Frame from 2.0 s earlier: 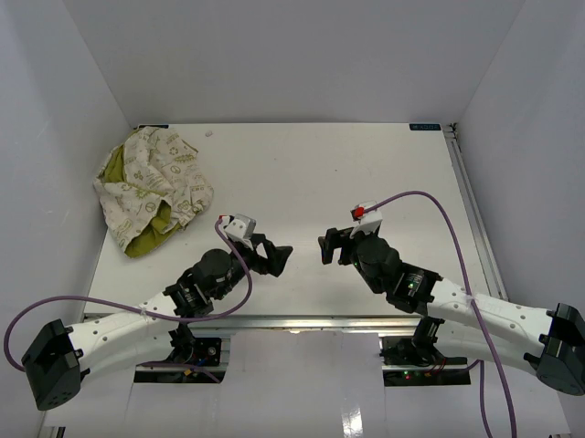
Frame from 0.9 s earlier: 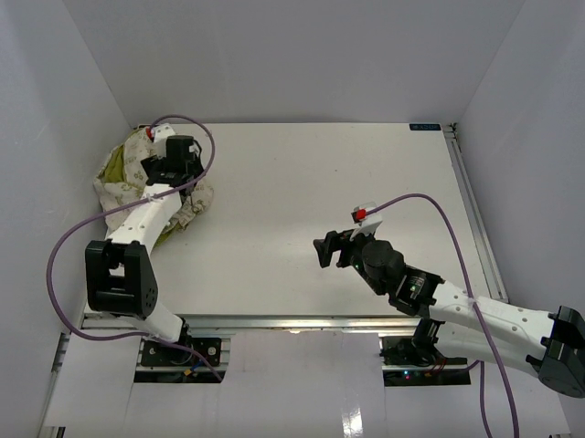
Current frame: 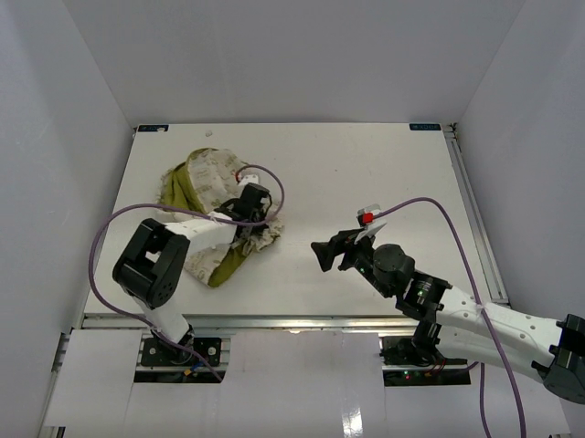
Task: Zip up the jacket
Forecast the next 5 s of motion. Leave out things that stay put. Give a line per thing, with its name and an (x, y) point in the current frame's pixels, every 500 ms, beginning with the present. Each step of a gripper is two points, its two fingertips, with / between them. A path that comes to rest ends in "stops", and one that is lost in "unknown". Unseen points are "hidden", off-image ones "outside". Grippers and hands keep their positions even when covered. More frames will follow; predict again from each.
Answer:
cream patterned jacket with green lining: (217, 214) (261, 223) (261, 223) (260, 224) (259, 224) (259, 224) (260, 225) (264, 226) stops
robot's left gripper: (257, 221)/(257, 221) (283, 233)/(307, 234) (236, 227)/(261, 220) (228, 246)/(228, 246) (198, 235)/(219, 224) (228, 224)/(251, 219) (229, 236)/(251, 229) (212, 249)/(232, 238) (243, 229)/(260, 225) (259, 234)/(273, 232) (268, 234)/(281, 232)
robot's right gripper: (312, 243)/(337, 233) (316, 240)/(341, 230) (292, 222)/(321, 213) (292, 242)/(312, 233) (292, 241)/(310, 233) (284, 238)/(304, 229) (295, 242)/(295, 241) (320, 237)/(320, 237) (316, 237)/(325, 235) (315, 236)/(328, 233) (318, 235)/(332, 231)

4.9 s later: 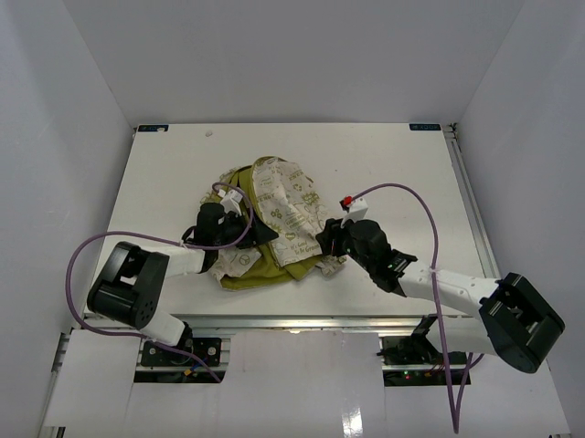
robot's left gripper: (265, 236)/(278, 234) (274, 234)/(284, 233) (285, 226)/(285, 226) (290, 222)/(290, 222) (290, 219)/(290, 219) (288, 218)/(288, 218) (288, 217)/(288, 217) (286, 219)/(289, 219) (250, 231)/(263, 226) (238, 247)/(248, 241) (240, 255)/(250, 248)
robot's right gripper: (317, 235)/(331, 232) (318, 237)/(332, 234) (309, 242)/(323, 235) (292, 246)/(304, 237) (286, 244)/(295, 236) (285, 246)/(291, 241) (284, 244)/(291, 239) (288, 243)/(288, 243) (294, 245)/(294, 245) (299, 244)/(299, 244) (302, 243)/(302, 243)

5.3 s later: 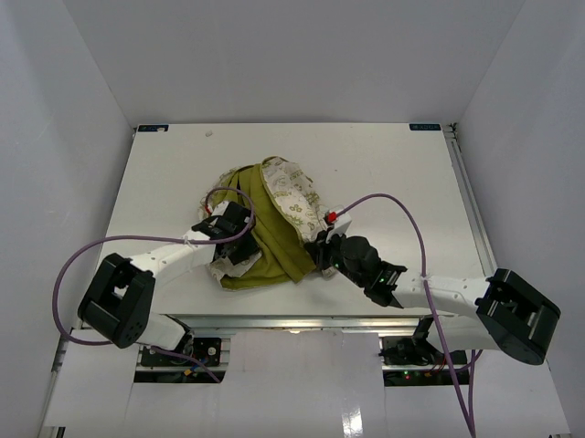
cream patterned jacket with green lining: (266, 225) (266, 225) (264, 226) (262, 227) (262, 227) (262, 227) (262, 227) (265, 227) (271, 231) (278, 238) (281, 242)
robot's left gripper: (246, 256)/(256, 249) (249, 258)/(250, 257) (242, 249)/(242, 249) (240, 251)/(240, 251) (240, 253)/(240, 253) (239, 251)/(240, 250) (238, 248)/(241, 247) (247, 242)/(247, 242) (265, 243)/(265, 243) (275, 248)/(275, 248) (278, 257)/(278, 257)
robot's right gripper: (305, 244)/(305, 244) (307, 243)/(307, 243) (309, 245)/(309, 245) (309, 246)/(309, 246) (309, 246)/(309, 246) (309, 247)/(309, 247) (309, 247)/(309, 247) (306, 249)/(306, 249) (290, 257)/(290, 257) (293, 258)/(293, 258) (293, 263)/(293, 263)

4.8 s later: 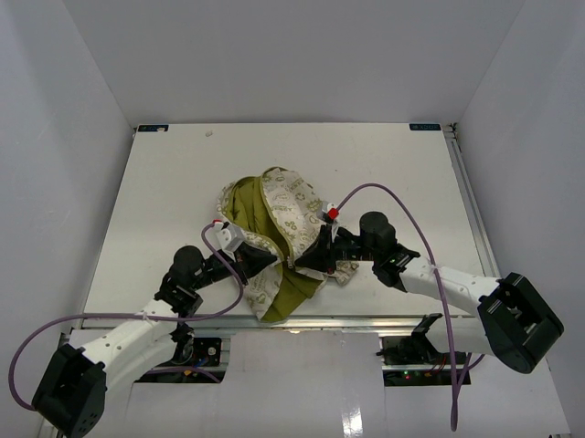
robot's left gripper: (277, 256)/(277, 256) (278, 259)/(278, 259) (278, 261)/(278, 261) (278, 261)/(278, 261) (279, 262)/(279, 262) (280, 266)/(280, 266) (282, 269)/(282, 269) (283, 272)/(283, 272) (283, 269)/(284, 279) (284, 268)/(284, 273) (284, 269)/(284, 269)

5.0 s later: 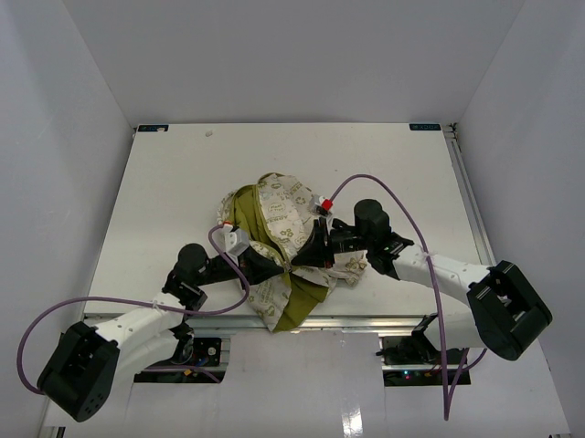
robot's right gripper: (290, 261)/(290, 261) (289, 256)/(289, 256) (291, 253)/(293, 246) (299, 245)/(308, 237) (287, 267)/(295, 260) (282, 271)/(290, 265) (284, 271)/(291, 266) (285, 271)/(289, 268) (290, 267)/(290, 267) (290, 274)/(297, 267) (310, 266)/(317, 256)

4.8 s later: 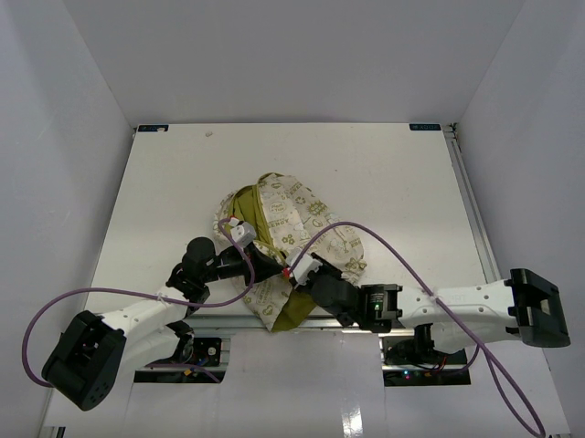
robot's right gripper: (302, 267)/(310, 258) (308, 279)/(313, 268) (296, 285)/(299, 275) (290, 283)/(292, 273) (286, 280)/(288, 270) (287, 278)/(288, 269) (288, 273)/(289, 270) (289, 270)/(289, 270) (289, 267)/(289, 267) (287, 266)/(288, 264) (287, 260)/(287, 260)

